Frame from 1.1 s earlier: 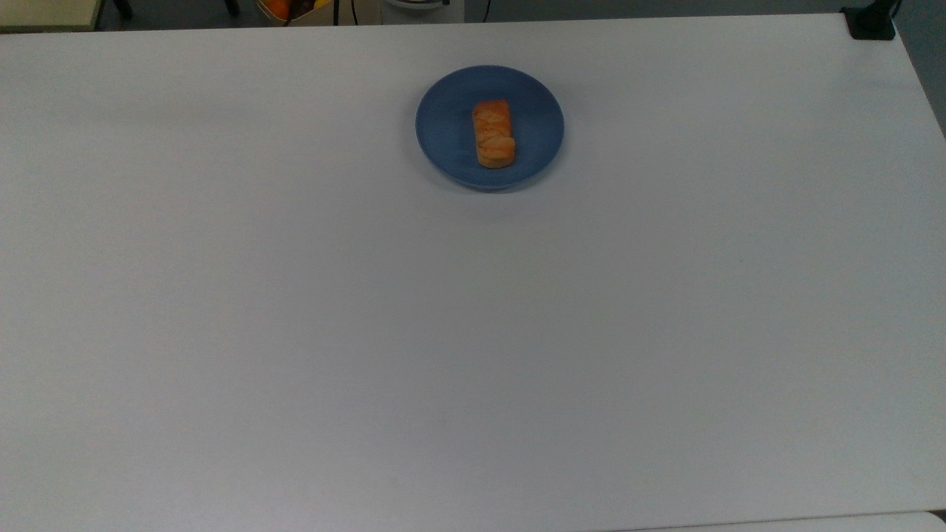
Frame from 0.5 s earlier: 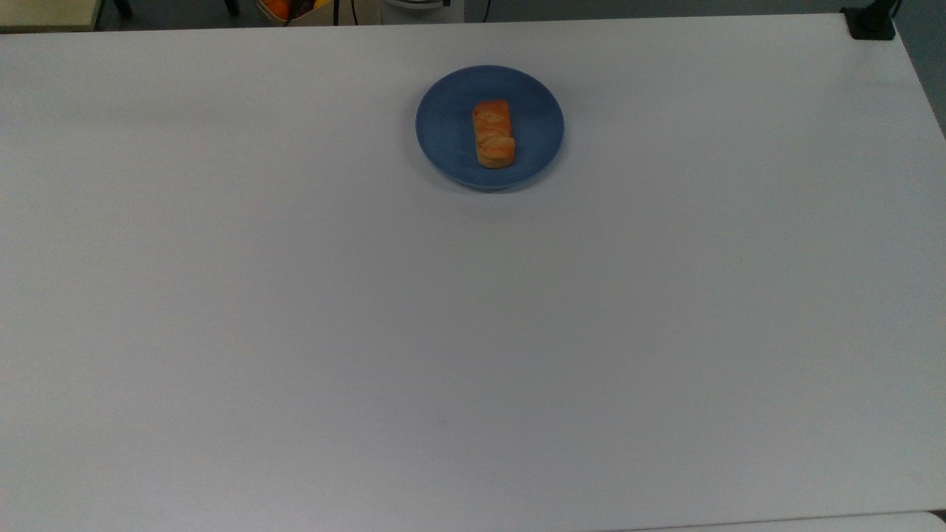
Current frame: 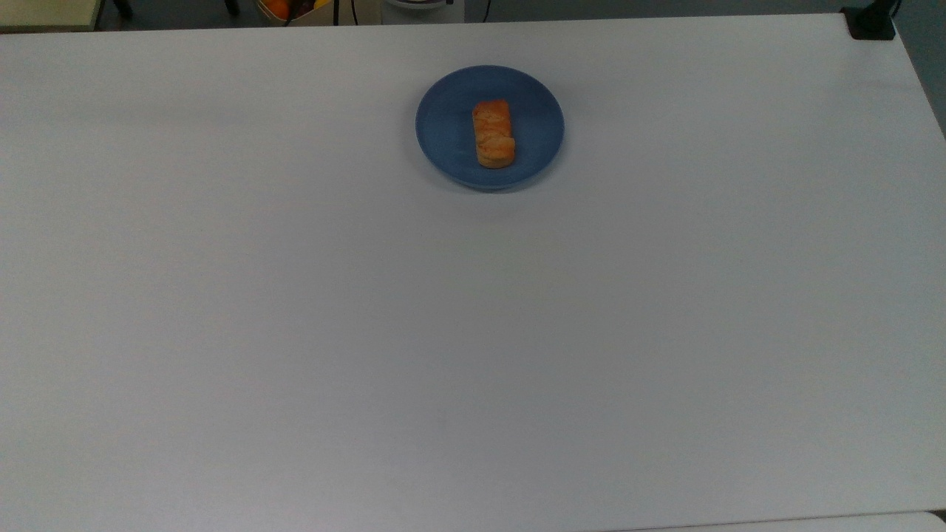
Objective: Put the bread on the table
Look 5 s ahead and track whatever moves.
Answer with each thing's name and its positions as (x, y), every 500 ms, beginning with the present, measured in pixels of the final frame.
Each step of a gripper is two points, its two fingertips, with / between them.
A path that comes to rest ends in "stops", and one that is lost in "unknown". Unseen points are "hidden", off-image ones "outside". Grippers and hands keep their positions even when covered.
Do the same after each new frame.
golden-brown bread roll: (494, 133) (494, 133) (494, 133) (494, 133) (494, 133) (494, 133) (492, 133) (489, 129) (471, 113) (373, 102) (262, 101)
black two-finger gripper: outside outside (427, 12)/(510, 13) (440, 43)/(517, 46) (459, 90)/(527, 94) (454, 118)/(517, 123) (459, 123)/(510, 127) (471, 118)/(501, 119) (454, 101)/(485, 102) (356, 90)/(389, 92) (246, 89)/(280, 92)

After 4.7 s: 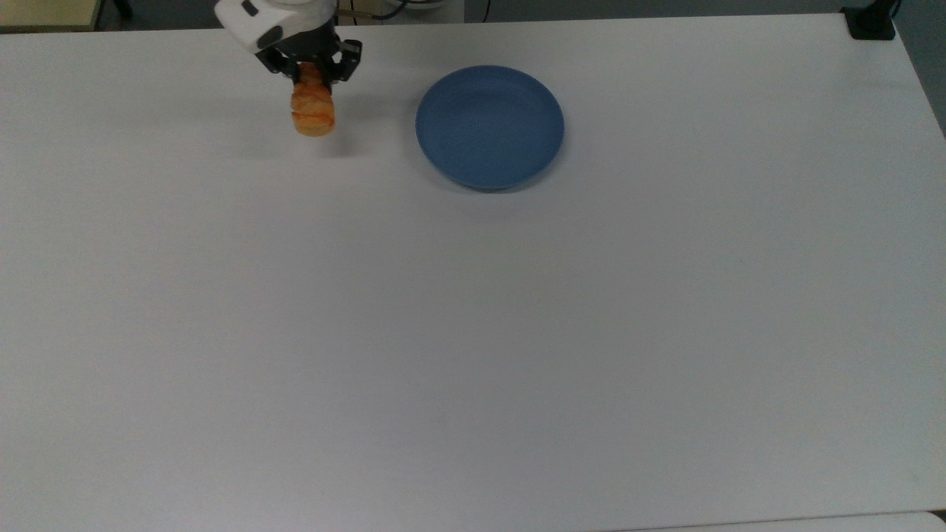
golden-brown bread roll: (312, 99) (218, 102) (132, 110) (105, 118) stops
black two-finger gripper: (296, 87)/(330, 90) (203, 90)/(236, 94) (119, 96)/(153, 102) (89, 103)/(124, 111) (72, 102)/(129, 111) (63, 100)/(128, 111) (74, 97)/(145, 109) (135, 87)/(211, 96) (236, 73)/(320, 80) outside outside

